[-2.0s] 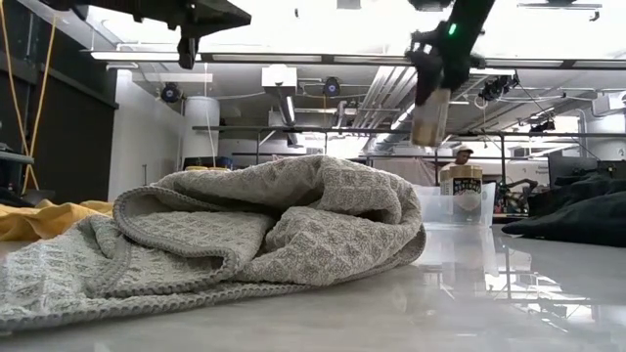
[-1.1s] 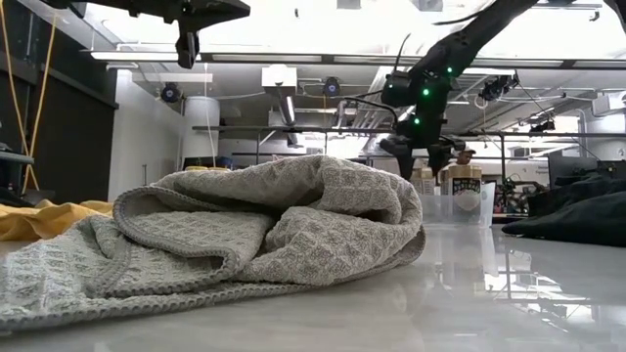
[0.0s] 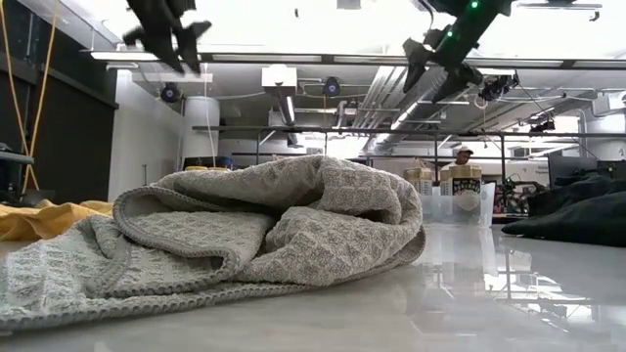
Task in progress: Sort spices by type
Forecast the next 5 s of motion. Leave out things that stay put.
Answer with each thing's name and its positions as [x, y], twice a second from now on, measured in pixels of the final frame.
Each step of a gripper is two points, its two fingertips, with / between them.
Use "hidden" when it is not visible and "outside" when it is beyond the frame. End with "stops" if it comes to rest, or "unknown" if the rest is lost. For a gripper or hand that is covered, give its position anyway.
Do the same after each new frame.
robot's left gripper: [185, 75]/[199, 74] [176, 155]/[176, 155] [167, 172]/[167, 172] [174, 185]/[174, 185] [173, 192]/[173, 192] [164, 195]/[164, 195] [139, 188]/[139, 188] [133, 176]/[133, 176] [128, 192]/[128, 192] [128, 191]/[128, 191] [150, 193]/[150, 193]

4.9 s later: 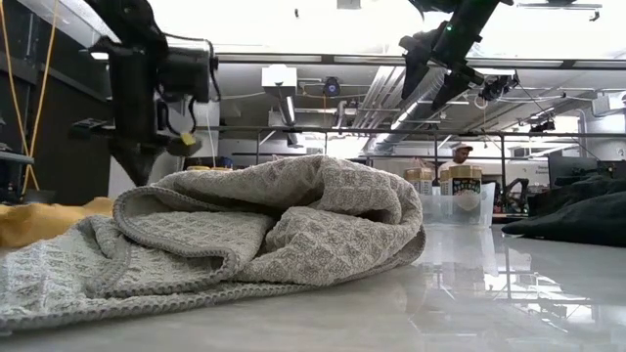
robot's left gripper: [139, 192]/[139, 192] [257, 171]/[257, 171] [334, 130]/[334, 130] [256, 151]/[255, 150] [261, 164]/[258, 162] [270, 188]/[270, 186] [273, 198]/[275, 198] [321, 123]/[327, 123] [298, 185]/[306, 185] [299, 187]/[315, 189] [300, 154]/[316, 151]

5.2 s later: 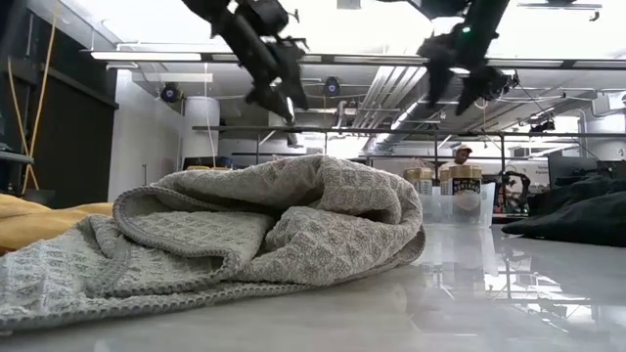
robot's left gripper: [293, 121]/[307, 112] [245, 65]/[249, 45] [197, 70]/[197, 70] [197, 79]/[197, 79] [197, 85]/[197, 84] [195, 84]/[195, 84] [166, 53]/[166, 53] [163, 78]/[162, 78] stops
robot's right gripper: [426, 109]/[452, 116] [511, 116]/[534, 127] [472, 102]/[473, 103] [479, 86]/[479, 86] [467, 87]/[467, 87] [474, 134]/[474, 134] [487, 115]/[487, 115] [489, 89]/[489, 89] stops

